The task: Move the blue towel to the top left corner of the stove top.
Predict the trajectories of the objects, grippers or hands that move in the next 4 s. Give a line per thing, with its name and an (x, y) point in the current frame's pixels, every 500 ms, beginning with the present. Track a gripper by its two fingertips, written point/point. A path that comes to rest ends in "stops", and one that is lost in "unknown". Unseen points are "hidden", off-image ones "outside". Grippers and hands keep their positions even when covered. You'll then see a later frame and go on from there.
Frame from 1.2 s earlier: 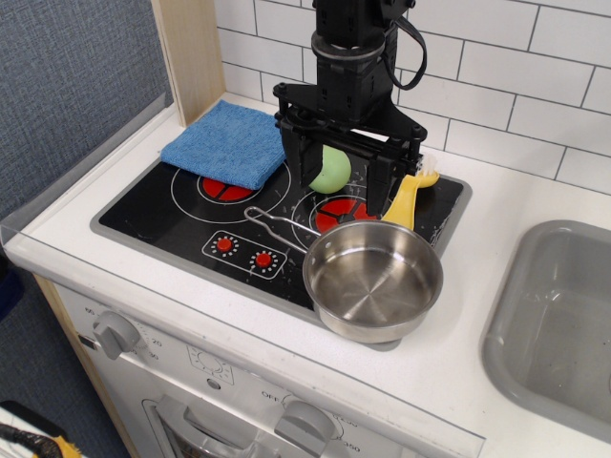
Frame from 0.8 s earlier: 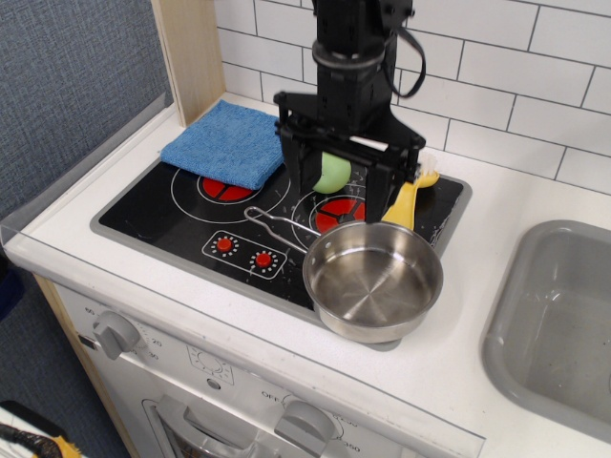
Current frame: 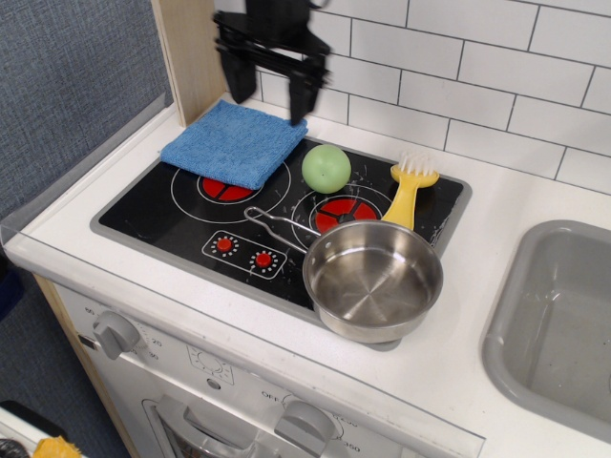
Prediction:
blue towel: (234, 144) (234, 144) (233, 144) (231, 145) (202, 170) (168, 195) (162, 201) stops
black robot gripper: (242, 102)/(297, 124) (226, 118)/(277, 136) (215, 130)/(262, 146) (212, 136)/(257, 152) (182, 160)/(228, 175) (147, 182)/(195, 199) (144, 185)/(193, 203) (141, 176)/(190, 194) (136, 167)/(185, 185)

